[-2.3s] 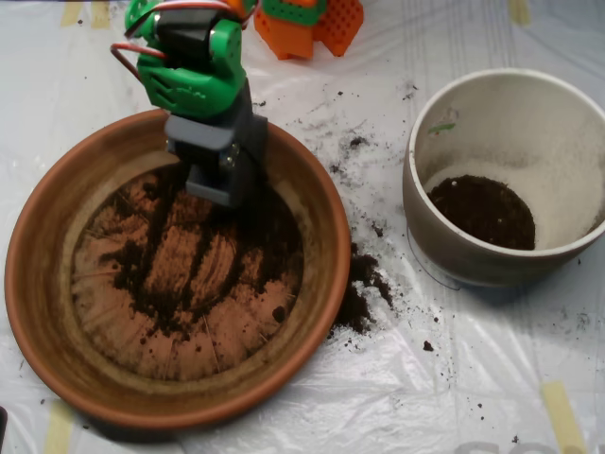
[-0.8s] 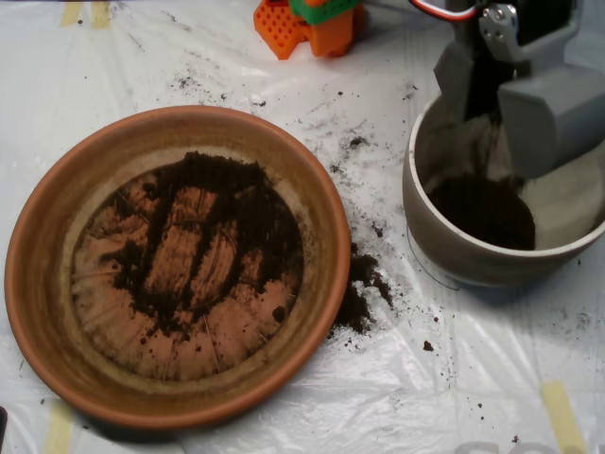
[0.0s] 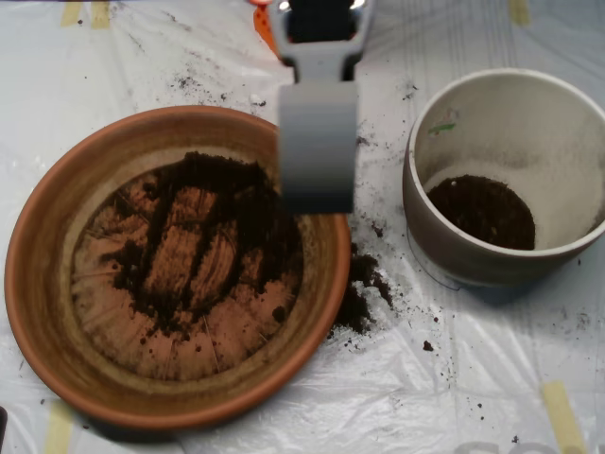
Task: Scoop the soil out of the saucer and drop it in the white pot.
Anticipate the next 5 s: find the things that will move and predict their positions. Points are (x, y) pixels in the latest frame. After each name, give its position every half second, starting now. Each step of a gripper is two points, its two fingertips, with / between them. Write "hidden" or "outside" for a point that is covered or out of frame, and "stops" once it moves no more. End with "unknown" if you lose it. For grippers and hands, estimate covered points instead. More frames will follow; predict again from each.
gripper: (314, 160)/(303, 206) (240, 198)/(236, 254) (252, 190)/(288, 259) (241, 218)/(273, 299) (249, 212)/(293, 277) (237, 218)/(275, 285) (234, 224)/(272, 283) (215, 213)/(250, 261) (222, 212)/(249, 254) (253, 216)/(258, 223) (238, 215)/(238, 215)

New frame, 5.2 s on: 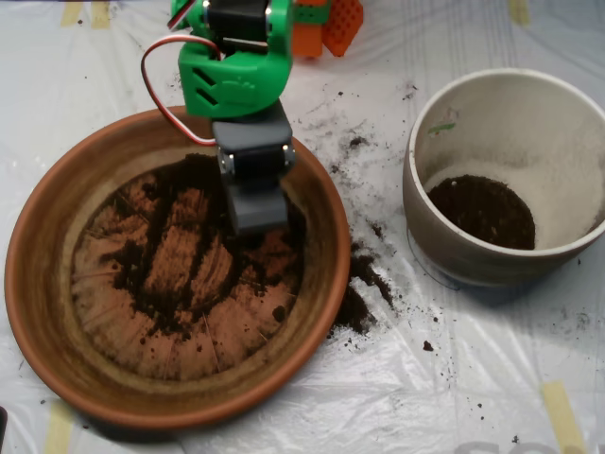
gripper: (244, 229)/(244, 229) (336, 185)/(336, 185) (513, 145)/(526, 151) (499, 150)/(568, 190) (300, 206)/(300, 255) (233, 214)/(244, 264) (224, 220)/(239, 270) (207, 203)/(218, 232) (212, 191)/(213, 191) (243, 215)/(242, 215) (345, 194)/(345, 194)

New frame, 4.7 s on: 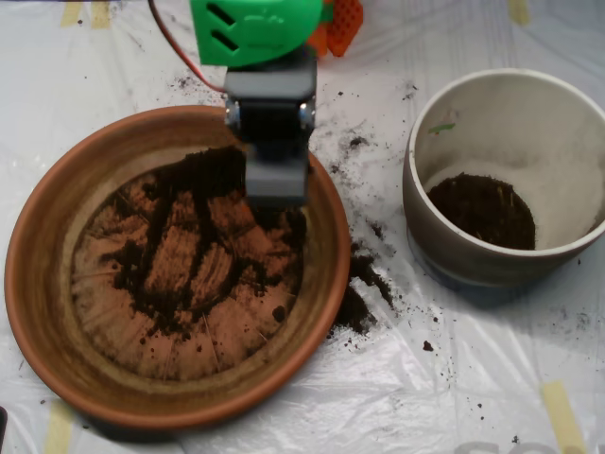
gripper: (274, 203)/(274, 203) (418, 202)/(418, 202) (527, 169)/outside (493, 132)/(570, 177) (238, 196)/(201, 272) (182, 201)/(120, 265) (170, 205)/(96, 295) (146, 230)/(107, 276) (181, 210)/(166, 228) (222, 201)/(221, 202) (254, 224)/(253, 225)

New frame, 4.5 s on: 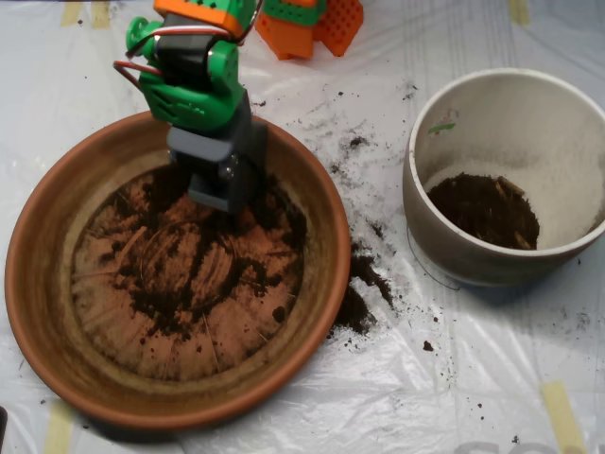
gripper: (222, 201)/(221, 202) (254, 224)/(253, 225) (377, 196)/(377, 197) (504, 142)/(543, 169) (469, 147)/(517, 203) (271, 206)/(248, 271) (249, 204)/(249, 264) (249, 193)/(285, 241) (235, 209)/(265, 249) (228, 220)/(260, 249) (218, 201)/(256, 232)

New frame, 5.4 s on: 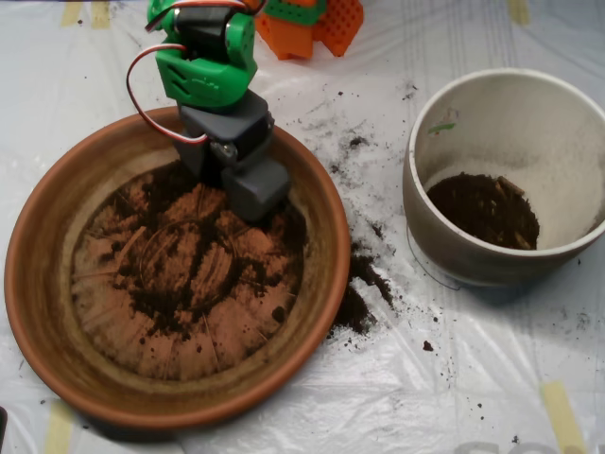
gripper: (216, 194)/(240, 215) (223, 186)/(223, 186) (263, 202)/(263, 202) (388, 169)/(388, 169) (513, 155)/(546, 164) (407, 172)/(436, 205) (185, 212)/(149, 237) (161, 189)/(105, 216) (145, 185)/(83, 212) (147, 193)/(113, 213) (178, 196)/(175, 199)

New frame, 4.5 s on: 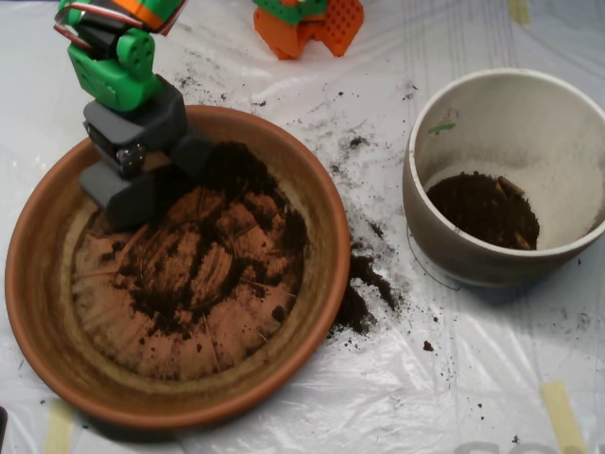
gripper: (147, 193)/(113, 213) (178, 196)/(175, 199) (215, 205)/(214, 206) (236, 230)/(235, 231) (298, 215)/(298, 216) (453, 184)/(453, 185) (523, 168)/(564, 192) (518, 165)/(581, 204) (432, 175)/(472, 237) (209, 229)/(170, 303) (197, 255)/(172, 338)

